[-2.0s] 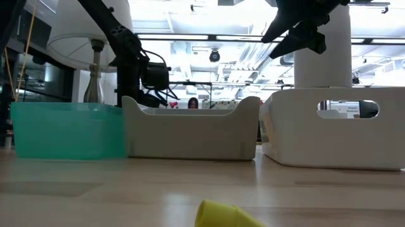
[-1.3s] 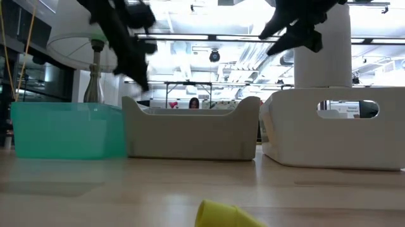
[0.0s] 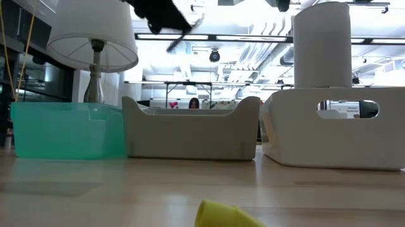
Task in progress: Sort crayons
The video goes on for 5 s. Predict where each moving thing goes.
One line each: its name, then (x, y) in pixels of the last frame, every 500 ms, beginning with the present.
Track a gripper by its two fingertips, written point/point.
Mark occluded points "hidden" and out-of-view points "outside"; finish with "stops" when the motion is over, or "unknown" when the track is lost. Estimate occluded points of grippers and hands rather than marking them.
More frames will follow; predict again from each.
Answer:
robot's left gripper: (191, 35)/(191, 35) (197, 119)/(196, 119) (188, 111)/(186, 110) (169, 14)/(169, 3) (152, 1)/outside (152, 1)/outside stops
robot's right gripper: outside outside outside outside outside (257, 25)/(266, 38) (299, 107)/(312, 107) (299, 141)/(310, 139) (298, 144)/(309, 143) (300, 148)/(310, 146) (297, 142)/(307, 140)

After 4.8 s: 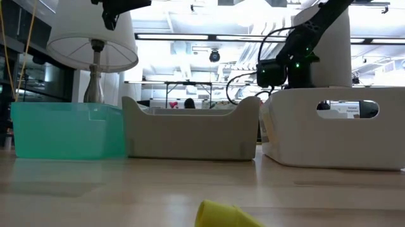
dark crayon: hidden hidden hidden hidden (244, 33) (239, 27) (216, 57) hidden hidden hidden hidden
robot's left gripper: (151, 3)/outside (151, 6)/outside (151, 6)/outside (151, 6)/outside (150, 11)/(149, 1) (151, 14)/(151, 4) (152, 8)/outside (153, 7)/outside (152, 7)/outside (152, 7)/outside (152, 11)/(152, 0)
robot's right gripper: (295, 142)/(305, 140) (297, 144)/(308, 141) (302, 152)/(308, 151) (303, 144)/(303, 144) (260, 67)/(260, 67) (236, 22)/(236, 22) (210, 53)/(210, 53) (203, 120)/(203, 120) (201, 133)/(203, 133) (198, 126)/(205, 127) (204, 40)/(209, 48)

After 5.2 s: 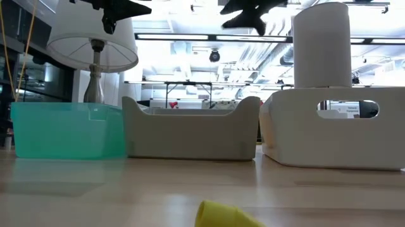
robot's left gripper: (152, 10)/outside (152, 10)/(153, 0) (151, 12)/(152, 2) (14, 14)/outside outside outside outside outside outside outside (182, 6)/(182, 6)
robot's right gripper: (221, 14)/(224, 25) outside/(243, 2) outside/(242, 3) outside/(244, 9) outside/(245, 12) stops

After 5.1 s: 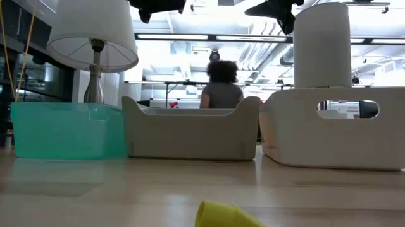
robot's left gripper: (184, 8)/(184, 8) (202, 79)/(202, 79) (195, 131)/(195, 131) (194, 135)/(194, 135) (194, 106)/(197, 107) (188, 29)/(191, 19) (168, 12)/outside (168, 12)/outside (167, 16)/(169, 3) (166, 21)/(168, 9) (166, 21)/(168, 9)
robot's right gripper: outside/(245, 13) outside/(244, 13) outside/(244, 14) outside/(244, 14) outside/(245, 14) outside/(244, 14) outside/(244, 11) outside/(244, 11) outside outside outside

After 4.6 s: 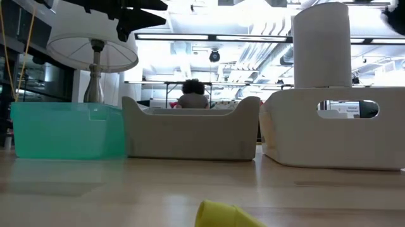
robot's left gripper: (166, 21)/(168, 9) (166, 21)/(168, 9) (166, 21)/(168, 9) (166, 21)/(168, 10) (166, 22)/(167, 10) (165, 23)/(168, 12) (165, 23)/(168, 12) (165, 24)/(168, 13) (167, 12)/outside outside outside
robot's right gripper: outside outside outside outside outside outside outside outside outside outside (213, 7)/(213, 7)

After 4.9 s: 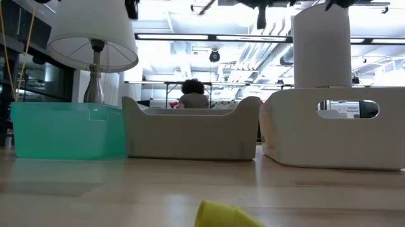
dark crayon: (210, 4) (199, 90) hidden hidden hidden hidden hidden hidden hidden hidden hidden
robot's right gripper: outside (203, 87)/(203, 87) (201, 108)/(202, 108) (199, 88)/(205, 90) (221, 48)/(225, 54) outside/(239, 20) outside/(236, 7) outside outside outside outside

